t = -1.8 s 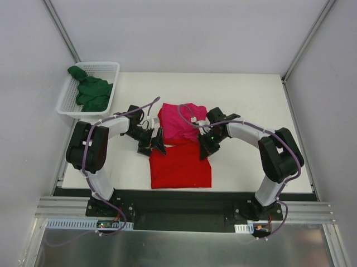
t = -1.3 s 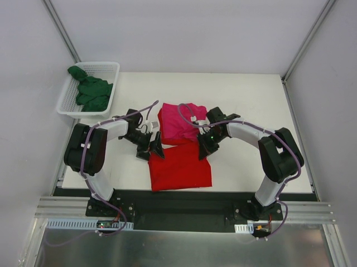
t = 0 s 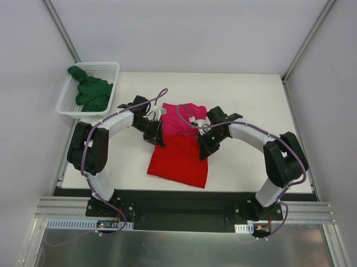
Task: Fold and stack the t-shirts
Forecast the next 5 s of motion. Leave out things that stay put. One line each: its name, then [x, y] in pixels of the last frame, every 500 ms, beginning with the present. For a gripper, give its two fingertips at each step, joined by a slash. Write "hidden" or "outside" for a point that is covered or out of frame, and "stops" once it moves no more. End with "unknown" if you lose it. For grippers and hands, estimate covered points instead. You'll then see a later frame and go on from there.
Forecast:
folded red t-shirt: [178, 160] [179, 165] [178, 159] [178, 150] [178, 143] [178, 136] [177, 130] [179, 124] [182, 121] stops
robot's left gripper: [164, 146]/[165, 146] [160, 157]/[160, 157] [160, 149]/[161, 149] [159, 140]/[160, 141] [159, 134]/[159, 135] [159, 130]/[159, 131] [157, 124]/[158, 125] [158, 117]/[159, 118] [161, 114]/[162, 115] stops
robot's right gripper: [201, 159]/[201, 159] [199, 165]/[200, 165] [201, 161]/[201, 161] [200, 150]/[201, 150] [200, 143]/[200, 143] [200, 138]/[200, 137] [200, 127]/[200, 127] [202, 119]/[202, 119] [204, 118]/[204, 117] [202, 123]/[202, 122] [204, 121]/[204, 121]

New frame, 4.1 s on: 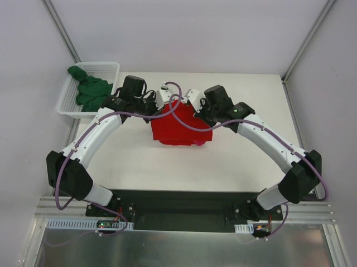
robot's left gripper: [161, 114]/[162, 115] [163, 115]/[163, 116] [163, 114]/[164, 115] [164, 114]/[164, 115] [165, 116]/[165, 117] [167, 112]/[167, 113] [167, 107]/[167, 108] [165, 110]/[166, 112] stops

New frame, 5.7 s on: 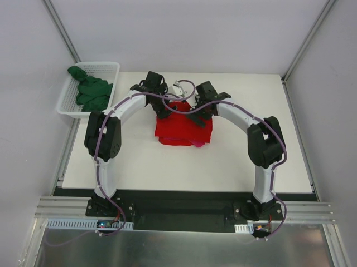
robot's left gripper: [161, 101]/[168, 117] [149, 92]/[159, 108] [118, 90]/[133, 103] [107, 99]/[124, 113] [107, 107]/[123, 121] [107, 108]/[123, 122] [110, 108]/[125, 122] [114, 104]/[129, 119] [118, 104]/[132, 119] [117, 107]/[131, 122] [112, 120]/[128, 133]
robot's right gripper: [199, 124]/[208, 109] [197, 101]/[209, 86] [183, 101]/[194, 89] [178, 121]/[185, 107] [189, 129]/[188, 114] [187, 129]/[185, 113] [188, 128]/[184, 113] [194, 116]/[194, 99] [185, 117]/[194, 103] [173, 112]/[188, 105] [177, 110]/[193, 105]

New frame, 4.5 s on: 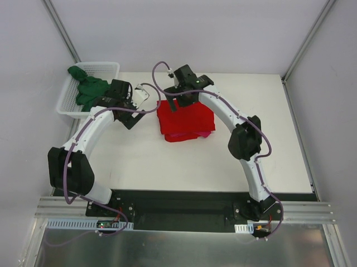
folded red t-shirt: [186, 117] [186, 117] [186, 117] [186, 117] [194, 117] [208, 123] [224, 129] [238, 133] [252, 142] [262, 152] [271, 159]
folded pink t-shirt: [186, 118] [186, 118] [186, 118] [186, 118] [195, 120] [209, 125] [226, 131] [239, 136] [253, 145] [263, 156] hidden
folded red t-shirt: [182, 122] [182, 122] [182, 122] [182, 122] [191, 123] [205, 129] [221, 136] [234, 140] [248, 150] [258, 160] [266, 166]
robot's left gripper: [117, 108]/[131, 123] [112, 120]/[128, 133] [112, 120]/[128, 133] [112, 121]/[128, 135] [113, 122]/[129, 135] [114, 118]/[129, 132] [115, 113]/[130, 127] [116, 111]/[131, 124] [120, 110]/[134, 124] [125, 110]/[139, 124] [129, 109]/[142, 124]
robot's right gripper: [173, 111]/[188, 104] [177, 111]/[194, 106] [179, 116]/[196, 110] [178, 117]/[194, 113] [189, 120]/[206, 116] [204, 126]/[220, 121] [220, 132]/[237, 128] [233, 135]/[250, 131] [248, 146]/[266, 143] [259, 156]/[278, 154] [268, 162]/[287, 160]

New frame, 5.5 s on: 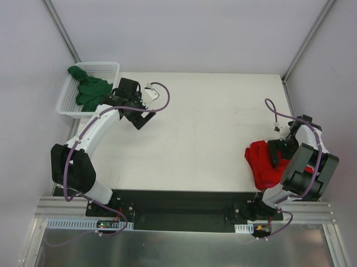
robot's right gripper: [275, 167]/[294, 165] [276, 168]/[296, 166] [277, 168]/[297, 166] [293, 145]/[317, 145] [279, 142]/[301, 143] [257, 153]/[275, 153] [246, 152]/[262, 151] [242, 149]/[256, 148] [257, 146]/[275, 142] [273, 147]/[292, 147] [280, 147]/[300, 148]

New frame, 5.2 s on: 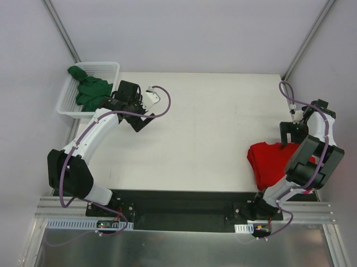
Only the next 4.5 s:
robot's left gripper: [130, 110]/[142, 126] [131, 107]/[143, 124] [132, 108]/[144, 124] [132, 108]/[144, 124] [134, 108]/[146, 125] [136, 108]/[147, 125] [138, 107]/[149, 123] stops
robot's right gripper: [282, 148]/[302, 149] [285, 151]/[305, 152] [289, 151]/[310, 152] [276, 173]/[296, 175] [285, 181]/[305, 184] [285, 181]/[305, 184] [277, 180]/[295, 180] [278, 175]/[297, 173] [280, 169]/[301, 166] [272, 169]/[291, 167]

